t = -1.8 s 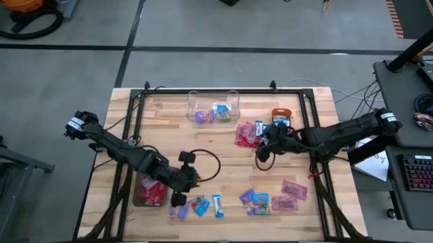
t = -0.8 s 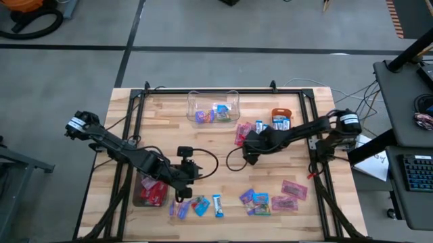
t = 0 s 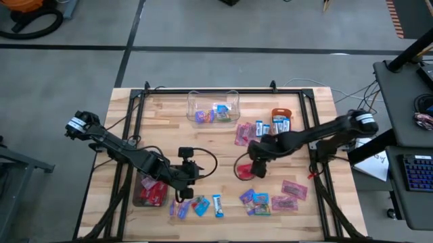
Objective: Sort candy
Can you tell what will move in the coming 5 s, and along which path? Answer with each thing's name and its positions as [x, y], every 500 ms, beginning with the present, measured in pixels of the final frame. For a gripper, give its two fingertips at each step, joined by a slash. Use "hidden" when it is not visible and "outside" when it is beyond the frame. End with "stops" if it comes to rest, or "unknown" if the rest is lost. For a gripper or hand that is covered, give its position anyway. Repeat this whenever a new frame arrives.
red candy packet: [246, 171] [246, 171] [244, 171] [242, 172] [239, 169] [235, 166] [231, 162] [228, 160] hidden hidden hidden
robot's left gripper: [204, 170]/[204, 174] [204, 170]/[204, 175] [205, 171]/[205, 175] [210, 171]/[209, 175] [213, 172]/[213, 176] [215, 160]/[216, 169] [230, 157]/[233, 170] [231, 157]/[232, 161] [224, 159]/[224, 160] [167, 168]/[167, 169] [152, 171]/[153, 172]
robot's right gripper: [253, 163]/[256, 155] [253, 173]/[252, 164] [252, 175]/[252, 167] [251, 172]/[251, 171] [245, 169]/[245, 168] [242, 164]/[242, 163] [232, 160]/[232, 160] [231, 160]/[231, 159] [231, 161]/[231, 153] [228, 163]/[229, 154] [228, 163]/[229, 154]

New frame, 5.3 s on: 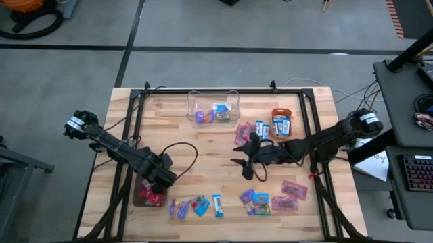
blue candy packet: [261, 204] [261, 204] [261, 204] [261, 204] [261, 204] hidden [261, 204] hidden [232, 136] [222, 113] [219, 107]
robot's left gripper: [152, 170]/[154, 175] [183, 166]/[184, 173] [203, 168]/[201, 175] [206, 165]/[203, 171] [207, 164]/[204, 170] [204, 165]/[202, 171] [195, 175]/[194, 181] [187, 190]/[187, 195] [190, 207]/[190, 211] [191, 205]/[191, 209] [191, 199]/[192, 204]
robot's right gripper: [231, 158]/[233, 149] [254, 159]/[259, 152] [278, 201]/[285, 196] [275, 210]/[283, 206] [265, 220]/[272, 214] [260, 206]/[266, 199] [263, 200]/[266, 196] [267, 194]/[267, 194] [245, 155]/[245, 155] [217, 102]/[217, 102] [217, 103]/[217, 102]

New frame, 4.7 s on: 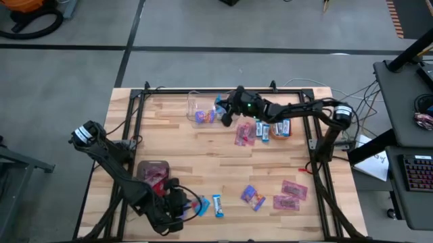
blue candy packet: [219, 105] [219, 107] [217, 111] [215, 115] stops
robot's left gripper: [191, 202]/[191, 206] [192, 198]/[192, 203] [192, 199]/[193, 203] [191, 199]/[192, 208] [193, 198]/[193, 208] [184, 201]/[183, 211] [181, 202]/[180, 211] [182, 203]/[182, 205] [184, 204]/[184, 204] [197, 173]/[197, 173] [204, 129]/[204, 129]
robot's right gripper: [218, 101]/[218, 101] [218, 103]/[219, 102] [222, 109]/[225, 103] [236, 143]/[237, 136] [253, 180]/[252, 174] [260, 192]/[260, 186] [260, 191]/[260, 185] [259, 190]/[259, 183] [259, 189]/[259, 183] [257, 186]/[257, 179] [254, 178]/[255, 171]

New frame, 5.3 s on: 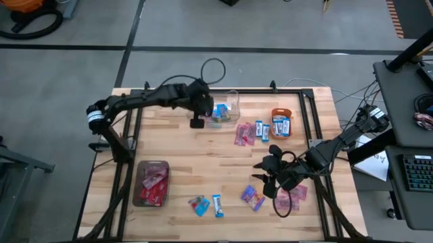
pink candy packet: [250, 134] [250, 134] [250, 134] [250, 134] [250, 134] [250, 134] [249, 133] [249, 135] [251, 146] [252, 158] [251, 158]
robot's left gripper: [208, 111]/[208, 111] [210, 105]/[210, 108] [209, 103]/[210, 109] [219, 133]/[219, 139] [216, 144]/[217, 150] [217, 149]/[217, 155] [202, 136]/[205, 141] [202, 133]/[205, 139] [203, 137]/[205, 143] [200, 142]/[202, 148] [200, 140]/[202, 146]
robot's right gripper: [253, 175]/[254, 168] [252, 172]/[254, 165] [249, 162]/[252, 156] [250, 149]/[253, 145] [255, 145]/[257, 143] [250, 140]/[254, 137] [246, 141]/[253, 136] [248, 141]/[250, 139] [250, 158]/[250, 158] [256, 167]/[256, 166] [255, 158]/[260, 153]

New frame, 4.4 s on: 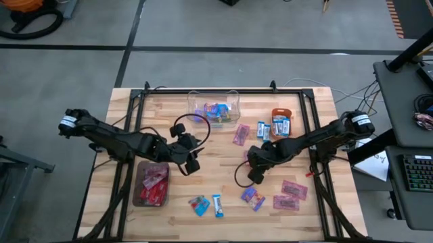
pink candy packet: [252, 158] [251, 158] [251, 158] [250, 158] [237, 157] [227, 157] [226, 158] [224, 158] [222, 159] [224, 159] [228, 159]
robot's left gripper: [201, 141]/[203, 147] [200, 140]/[202, 146] [200, 140]/[202, 146] [210, 154]/[211, 160] [223, 164]/[223, 170] [217, 156]/[219, 163] stops
robot's right gripper: [254, 167]/[254, 167] [255, 161]/[260, 156] [251, 159]/[258, 155] [253, 158]/[254, 157] [240, 155]/[240, 155] [225, 157]/[225, 157] [228, 154]/[228, 154] [228, 158]/[229, 154] [224, 160]/[228, 151] [226, 157]/[226, 157] [232, 155]/[232, 155]

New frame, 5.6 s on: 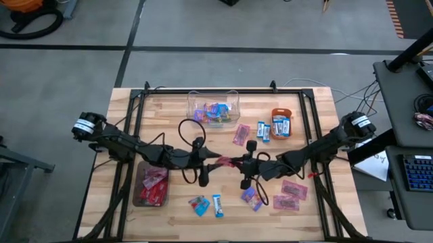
pink candy packet: [226, 162] [222, 162] [195, 163] hidden hidden hidden [153, 192] stops
robot's left gripper: [222, 156]/[223, 164] [222, 159]/[223, 159] [189, 162]/[189, 162] [151, 174]/[151, 175] [147, 172]/[150, 178] [186, 171]/[186, 179] [194, 164]/[194, 170] [196, 159]/[196, 164] stops
robot's right gripper: [229, 159]/[229, 159] [228, 161]/[228, 160] [229, 161]/[231, 152] [230, 162]/[232, 152] [230, 162]/[232, 152] [238, 144]/[243, 137] [256, 149]/[262, 144] [259, 142]/[260, 134] [259, 141]/[260, 134] [258, 139]/[258, 138] [257, 164]/[257, 164]

